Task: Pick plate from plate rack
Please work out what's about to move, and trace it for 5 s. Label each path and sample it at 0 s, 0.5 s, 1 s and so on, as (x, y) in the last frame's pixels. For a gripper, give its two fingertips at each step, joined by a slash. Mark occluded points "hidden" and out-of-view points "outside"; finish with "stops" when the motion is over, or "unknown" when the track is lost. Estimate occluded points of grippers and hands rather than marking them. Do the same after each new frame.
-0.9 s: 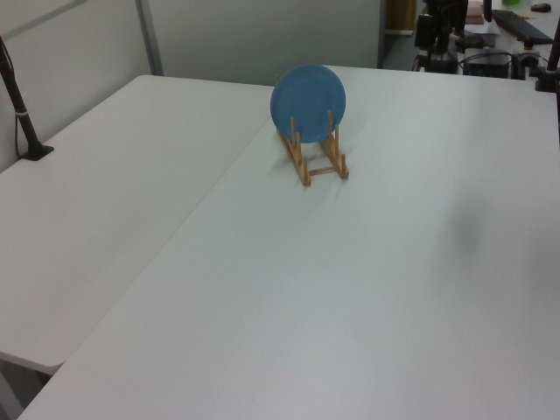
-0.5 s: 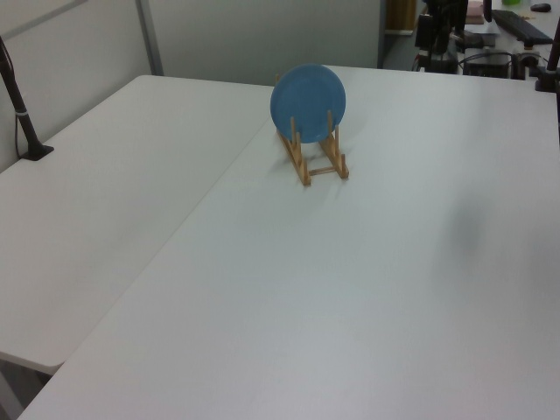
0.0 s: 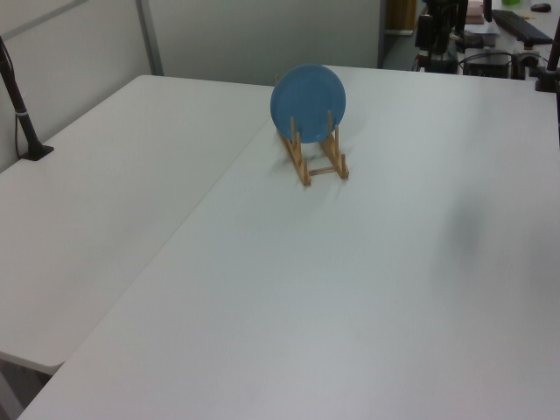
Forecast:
blue plate: (308, 103) (308, 103) (308, 103) (308, 103) (308, 103) (308, 103) (302, 83) (311, 45) (322, 76) (351, 115) (408, 163)
gripper: (440, 53)/(424, 66) (412, 52)/(395, 66) (368, 44)/(351, 59) (339, 55)/(328, 68) (333, 62)/(324, 73) (327, 70)/(323, 75) (325, 58)/(324, 60) (338, 15)/(336, 16) (343, 37)/(341, 38) (363, 90)/(362, 91) (400, 134)/(401, 135)

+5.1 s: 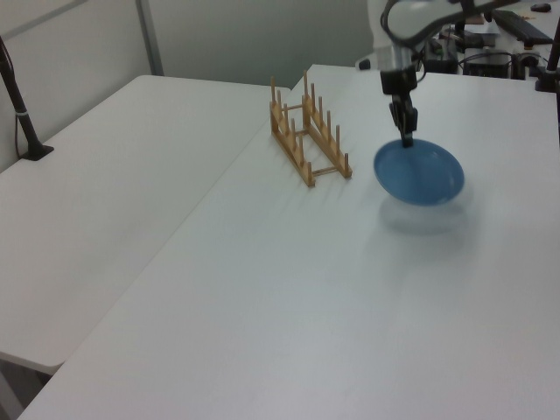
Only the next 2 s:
blue plate: (418, 172) (439, 205) stops
gripper: (406, 145)/(407, 145) (418, 184)/(419, 184) (407, 169)/(418, 175) (398, 108)/(398, 123) (421, 62)/(410, 77)

